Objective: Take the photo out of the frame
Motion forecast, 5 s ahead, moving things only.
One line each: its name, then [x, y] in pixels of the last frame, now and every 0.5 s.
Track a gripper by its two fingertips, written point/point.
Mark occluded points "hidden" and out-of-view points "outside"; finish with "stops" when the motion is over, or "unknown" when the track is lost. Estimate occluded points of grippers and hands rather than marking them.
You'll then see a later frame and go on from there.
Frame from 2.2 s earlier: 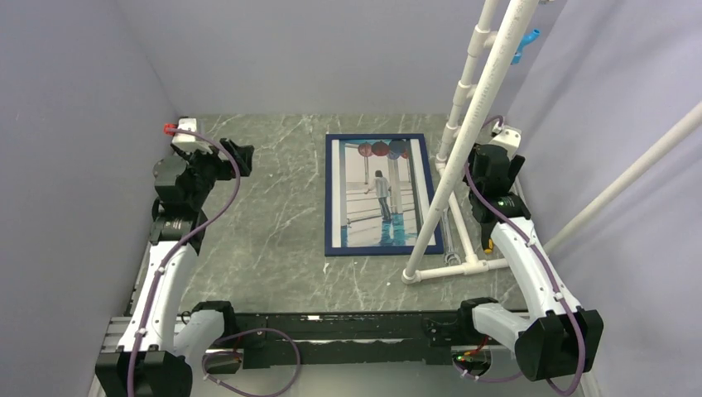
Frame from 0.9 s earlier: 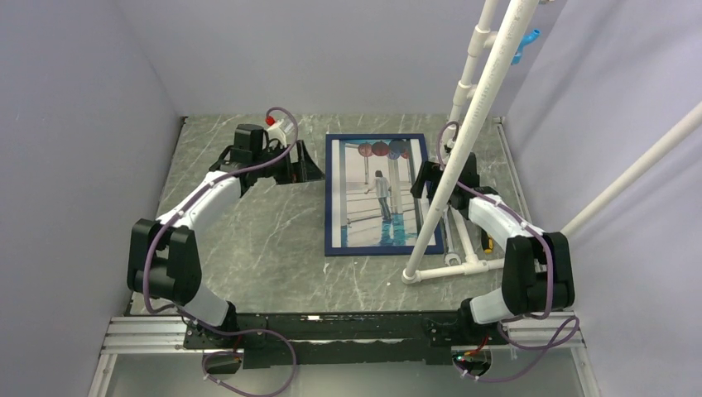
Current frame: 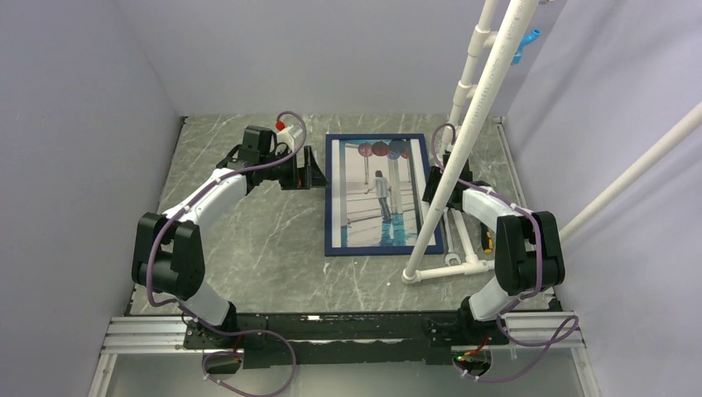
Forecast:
blue picture frame with brown backing: [382, 193] [382, 193] [381, 192] [380, 192] [377, 189] [372, 189] [367, 189] stops
robot's left gripper: [311, 187]/[330, 184] [312, 187]/[331, 185] [314, 188]/[333, 187] [314, 188]/[334, 189] [316, 189]/[337, 192] [321, 184]/[343, 194] [338, 193]/[360, 197] [349, 218]/[373, 235] [334, 239]/[358, 256] stops
robot's right gripper: [425, 197]/[438, 200] [429, 206]/[440, 209] [430, 206]/[437, 208] [428, 205]/[435, 207] [424, 202]/[431, 204] [422, 201]/[429, 203] [416, 202]/[421, 204] [410, 194]/[412, 195] [414, 198]/[426, 204] [412, 201]/[422, 205] [412, 202]/[417, 204]

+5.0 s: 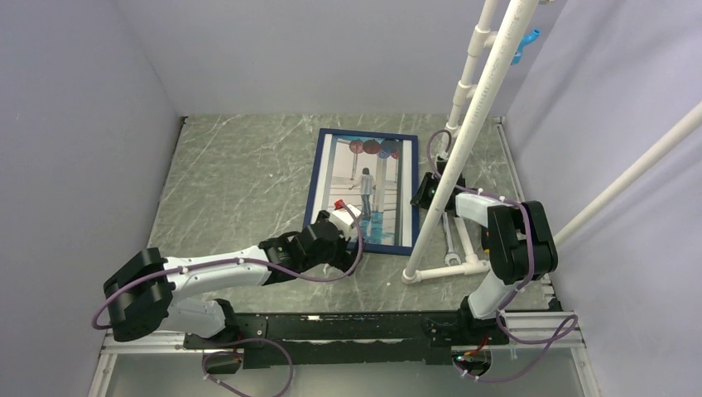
robot's left gripper: [337, 237]/[362, 256] [341, 235]/[361, 260] [359, 238]/[372, 267] [363, 238]/[373, 265] [371, 237]/[377, 259] [355, 243]/[368, 267] [348, 248]/[365, 272] [347, 247]/[367, 273] [355, 243]/[369, 271] [363, 241]/[373, 268] [372, 237]/[378, 258]
robot's right gripper: [412, 202]/[417, 204] [412, 204]/[417, 206] [412, 206]/[416, 208] [410, 203]/[414, 205] [409, 195]/[411, 196] [400, 193]/[426, 201] [403, 202]/[413, 204] stops

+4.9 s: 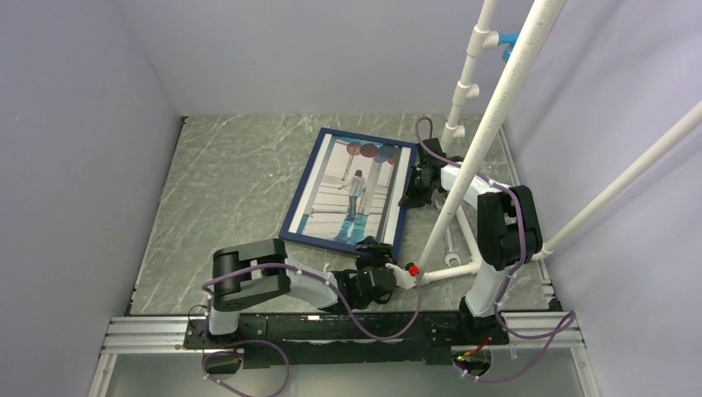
blue picture frame with brown backing: [351, 192] [350, 189] [343, 181] [324, 172] [300, 164] [303, 165] [330, 173] [350, 178] [369, 184] [372, 189] [374, 193]
robot's left gripper: [372, 237]/[378, 259] [374, 236]/[375, 241] [363, 224]/[366, 229] [335, 212]/[341, 217] [294, 194]/[302, 195] [289, 208]/[295, 208] [308, 220]/[313, 219] [327, 227]/[330, 224] [348, 237]/[350, 234] [352, 242]/[355, 239] [347, 256]/[360, 244]
robot's right gripper: [403, 204]/[406, 206] [401, 199]/[404, 200] [396, 171]/[418, 180] [413, 173]/[435, 182] [414, 181]/[435, 190] [412, 185]/[434, 193] [412, 187]/[434, 196] [414, 189]/[435, 198] [420, 187]/[442, 196] stops

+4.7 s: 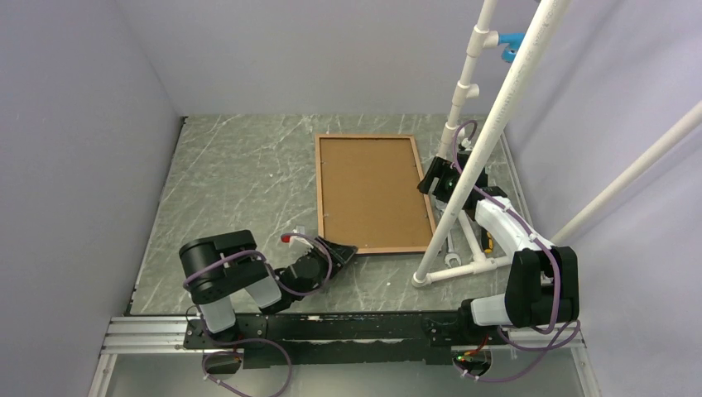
robot's left gripper: [349, 254]/[357, 246] [350, 260]/[367, 246] [344, 268]/[365, 253] [337, 267]/[362, 252] [312, 236]/[339, 226] [297, 222]/[325, 215] [311, 202]/[340, 198] [319, 189]/[348, 187] [314, 177]/[341, 179] [310, 178]/[337, 182] [307, 176]/[334, 179]
robot's right gripper: [420, 186]/[442, 195] [420, 186]/[442, 195] [420, 187]/[443, 196] [421, 186]/[443, 195] [428, 183]/[451, 193] [483, 197]/[498, 217] [481, 216]/[494, 233] [480, 224]/[495, 237] [484, 224]/[493, 230] [488, 224]/[493, 227] [491, 223]/[496, 226]

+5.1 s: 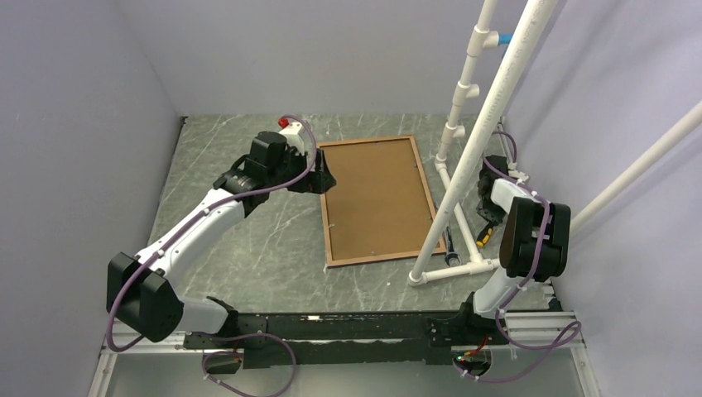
black and yellow screwdriver: [491, 223] [493, 207] [463, 192] [405, 182] [370, 189] [363, 194] [364, 195] [366, 197] [375, 192] [380, 195] [388, 198]
robot's left gripper: [308, 178]/[335, 181] [312, 179]/[338, 183] [315, 179]/[338, 182] [324, 181]/[343, 181] [332, 181]/[348, 177] [351, 181]/[363, 174] [360, 178]/[360, 178] [360, 183]/[360, 183] [371, 181]/[371, 181] [378, 183]/[378, 183] [381, 185]/[382, 184]
robot's right gripper: [492, 221]/[497, 224] [492, 203]/[498, 206] [452, 181]/[458, 183] [399, 174]/[404, 173] [365, 190]/[368, 189] [359, 194]/[362, 192] [361, 193]/[365, 191] [376, 193]/[398, 192] [381, 206]/[393, 210] [383, 205]/[389, 206] [387, 208]/[390, 208]

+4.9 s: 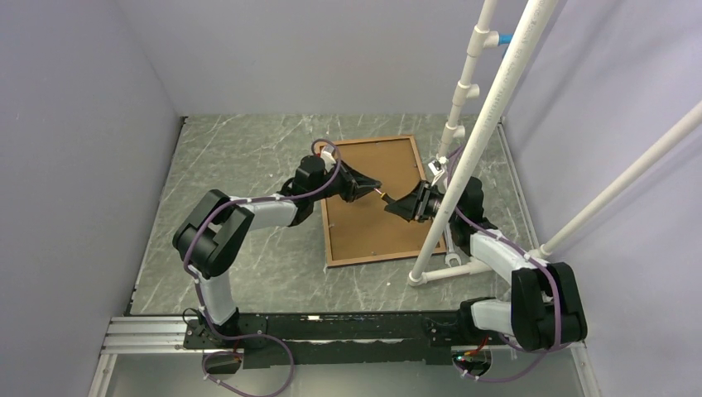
black and yellow screwdriver: [384, 196] [405, 207] [431, 227] [441, 233] [442, 232] [441, 233] [439, 233] [436, 231] stops
robot's left gripper: [380, 184]/[380, 184] [361, 201]/[373, 188] [329, 189]/[349, 187] [319, 201]/[337, 200] [318, 207]/[333, 205] [322, 206]/[328, 205] stops
robot's right gripper: [385, 207]/[389, 208] [402, 215]/[408, 217] [425, 232]/[433, 236] [436, 240]/[445, 244] [439, 240]/[448, 244] [438, 240]/[446, 244] [435, 241]/[444, 245] [431, 241]/[440, 245] [430, 232]/[438, 236] [433, 234]/[442, 237] [433, 237]/[442, 241]

